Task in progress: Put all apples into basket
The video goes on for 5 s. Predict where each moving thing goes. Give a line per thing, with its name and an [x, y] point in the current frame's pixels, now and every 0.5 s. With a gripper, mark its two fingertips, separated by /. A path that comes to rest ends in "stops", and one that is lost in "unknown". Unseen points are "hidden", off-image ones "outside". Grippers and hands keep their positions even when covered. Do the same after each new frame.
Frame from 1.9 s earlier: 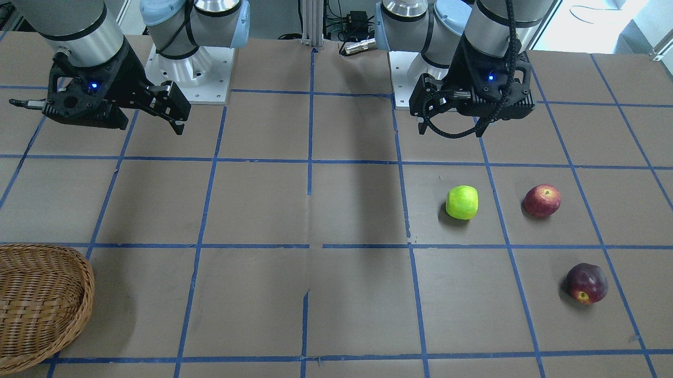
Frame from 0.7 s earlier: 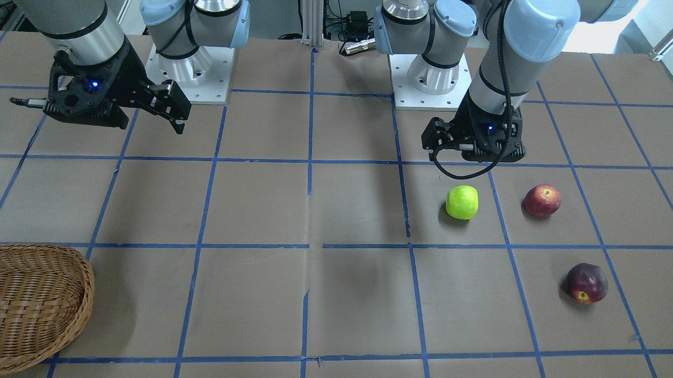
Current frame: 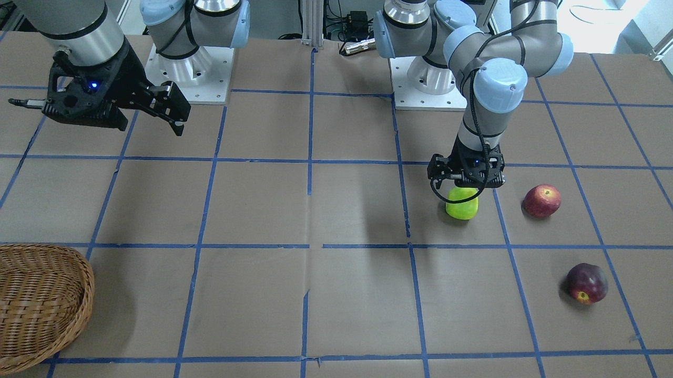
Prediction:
green apple: [462, 203] [462, 203] [459, 205] [455, 208] [389, 221] [341, 232] [327, 239] [312, 246] [307, 249] stops
robot's left gripper: [476, 186]/[438, 186] [477, 195]/[442, 195] [475, 201]/[446, 201] [465, 205]/[437, 207] [402, 209]/[376, 216] [339, 229]/[314, 239] [324, 237]/[297, 249] [341, 230]/[304, 243] [419, 203]/[378, 211] [519, 180]/[477, 181] [552, 188]/[516, 185]
robot's right gripper: [180, 131]/[129, 126] [180, 131]/[128, 126] [180, 131]/[129, 127] [181, 131]/[129, 127] [180, 131]/[129, 126] [182, 131]/[131, 127] [185, 131]/[135, 127] [192, 135]/[143, 130] [227, 166]/[179, 166] [281, 199]/[237, 207] [302, 222]/[261, 234]

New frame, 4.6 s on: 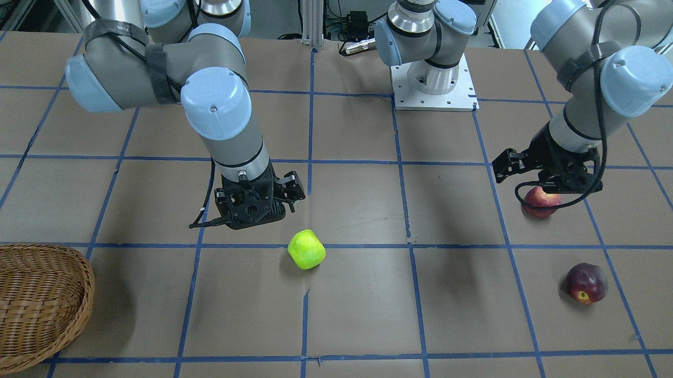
green apple: [307, 249] [307, 249] [307, 249] [307, 249] [307, 249] [299, 250] [191, 254] [83, 258] hidden hidden hidden
red apple: [542, 201] [542, 201] [542, 201] [542, 201] [541, 202] [517, 204] [450, 213] [384, 222] [347, 235] [313, 248] [311, 249]
robot's left gripper: [535, 179]/[495, 180] [556, 191]/[520, 189] [562, 198]/[528, 193] [555, 204]/[525, 199] [557, 205]/[528, 201] [534, 205]/[504, 203] [477, 206]/[448, 211] [400, 214]/[373, 225] [337, 226]/[312, 241] [327, 233]/[298, 250] [355, 232]/[319, 248]
robot's right gripper: [290, 207]/[247, 217] [305, 226]/[265, 239] [313, 237]/[276, 253] [317, 239]/[279, 256] [321, 240]/[286, 256] [321, 239]/[293, 252] [278, 235]/[246, 245] [110, 253]/[70, 253] outside outside outside

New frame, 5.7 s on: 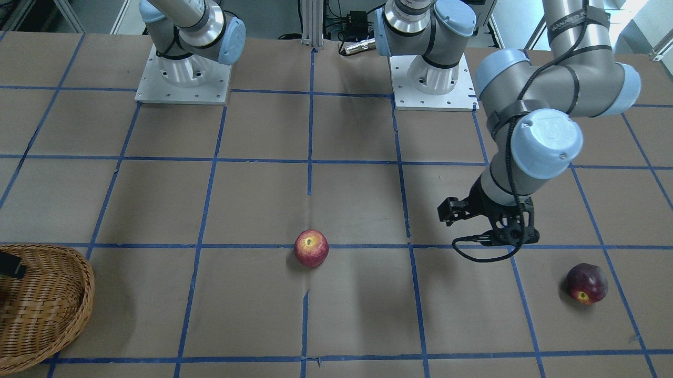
red apple: [311, 249] [311, 249] [311, 249] [311, 249] [311, 249] [311, 249] [307, 253] [269, 266] [122, 281] [14, 293] [11, 296]
dark purple apple: [586, 283] [586, 283] [586, 283] [586, 283] [586, 283] [562, 269] [524, 254] [450, 243] [375, 234] [319, 229] [313, 233]
robot's left gripper: [491, 218]/[449, 221] [578, 216]/[536, 212] [607, 257]/[564, 246] [612, 287]/[569, 273] [605, 291]/[565, 278] [597, 281]/[559, 271] [539, 252]/[504, 250] [461, 238]/[427, 244] [360, 225]/[327, 237] [332, 220]/[302, 234] [321, 228]/[291, 243]
robot's right gripper: [24, 271]/outside [198, 258]/[151, 254] [281, 248]/[238, 238] [322, 254]/[283, 241] [322, 252]/[285, 238] [329, 253]/[294, 240] [330, 254]/[300, 244] [295, 271]/[263, 259] [133, 299]/[95, 286] [22, 295]/outside [18, 304]/outside

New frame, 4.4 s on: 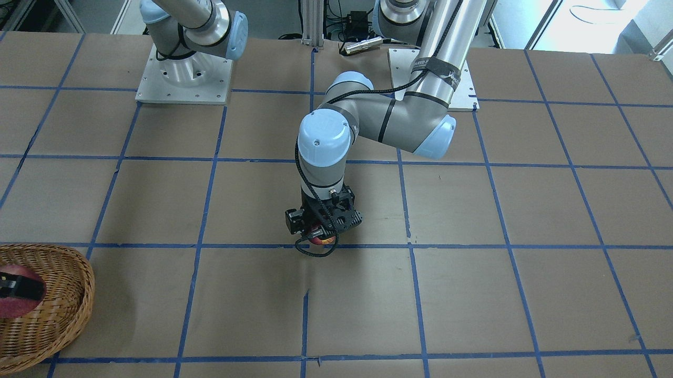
dark purple apple: [321, 228] [314, 232] [308, 237] [303, 239] stops
robot's left gripper: [335, 220]/[304, 233] [322, 226]/[293, 241] [326, 224]/[291, 239] [360, 199]/[320, 205] [407, 153]/[363, 152] [452, 128]/[404, 122] [458, 123]/[409, 116] stops
robot's right gripper: [36, 293]/outside [14, 303]/outside [25, 299]/outside [35, 289]/outside [25, 282]/outside [96, 274]/[40, 279] [238, 251]/[189, 268] [298, 241]/[258, 262] [315, 234]/[278, 254] [318, 227]/[283, 245] [318, 227]/[283, 245]

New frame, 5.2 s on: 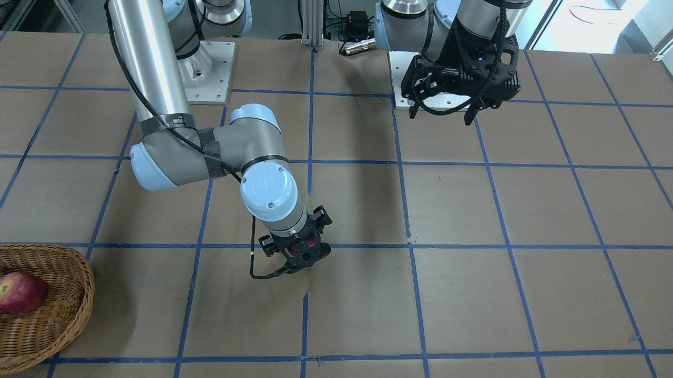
dark purple apple: [303, 242] [272, 255] [242, 268] [180, 278] [110, 286] [47, 294] [50, 297] stops
robot's right gripper: [318, 229]/[284, 247] [315, 235]/[286, 250] [278, 254]/[242, 268] [142, 281]/[96, 285] [62, 290]/[15, 289] [63, 298]/[19, 296] [65, 295]/[15, 293] [59, 261]/[6, 259] [109, 210]/[55, 204] [186, 156]/[133, 150] [191, 136]/[138, 131]

